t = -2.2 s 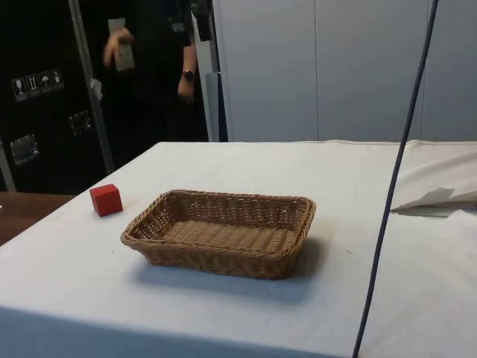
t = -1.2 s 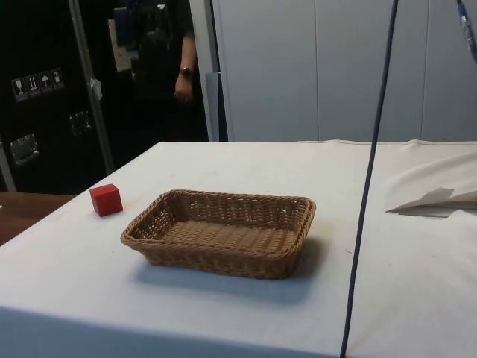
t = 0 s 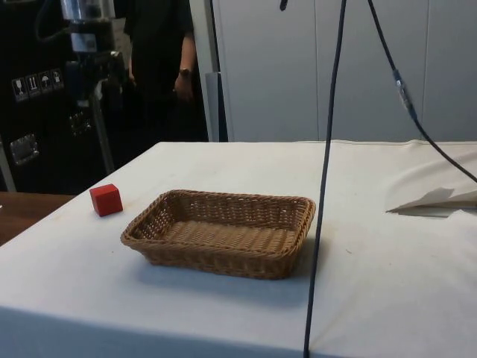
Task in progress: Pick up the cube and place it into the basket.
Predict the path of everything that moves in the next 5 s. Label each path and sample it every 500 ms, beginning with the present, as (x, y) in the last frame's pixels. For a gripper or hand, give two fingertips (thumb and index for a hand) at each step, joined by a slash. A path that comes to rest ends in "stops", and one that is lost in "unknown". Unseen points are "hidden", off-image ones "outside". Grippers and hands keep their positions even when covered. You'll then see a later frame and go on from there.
red cube: (106, 200) (106, 200) (106, 200) (106, 200) (106, 200) (106, 200) (106, 200) (106, 200) (107, 194) (107, 180) (110, 173)
black robot gripper: (88, 122)/(119, 109) (87, 142)/(117, 127) (86, 162)/(116, 146) (86, 181)/(118, 165) (85, 195)/(120, 178) (86, 205)/(121, 187) (90, 207)/(121, 191) (93, 209)/(120, 194) (93, 202)/(118, 187) (93, 189)/(117, 172) (96, 182)/(119, 166)
human hand on the left: (135, 79)/(135, 85) outside outside outside outside (129, 3)/(116, 10) (127, 5)/(117, 13) (126, 8)/(118, 16) (126, 8)/(118, 16) (126, 9)/(118, 16) outside
human hand on the right: (175, 93)/(181, 100) (147, 67)/(150, 75) (125, 46)/(125, 54) outside outside outside outside (124, 17)/(123, 24) (124, 17)/(123, 25) outside outside

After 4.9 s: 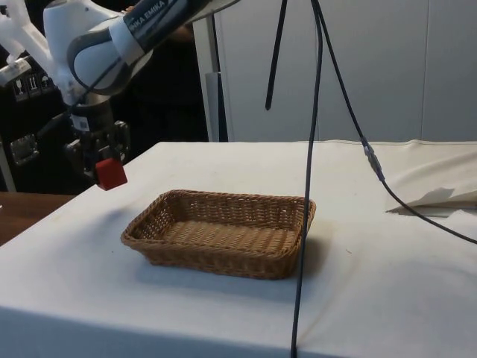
red cube: (110, 174) (111, 168) (112, 162) (113, 156) (125, 150) (137, 148) (148, 153) (163, 161) (180, 171) (197, 185) (211, 204)
black robot gripper: (96, 183)/(119, 167) (97, 178)/(120, 161) (98, 172)/(121, 155) (99, 166)/(122, 149) (112, 160)/(134, 142) (123, 159)/(145, 140) (134, 164)/(157, 143) (148, 173)/(171, 151) (166, 183)/(188, 160) (182, 197)/(203, 172) (196, 216)/(218, 190)

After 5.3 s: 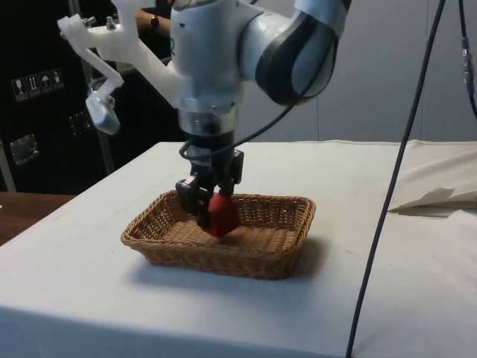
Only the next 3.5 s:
red cube: (220, 215) (229, 223) (233, 227) stops
black robot gripper: (205, 227)/(227, 200) (208, 233)/(238, 207) (203, 229)/(238, 204) (193, 219)/(230, 195) (184, 209)/(222, 186) (175, 189)/(215, 169) (165, 166)/(207, 151) (154, 159)/(199, 146)

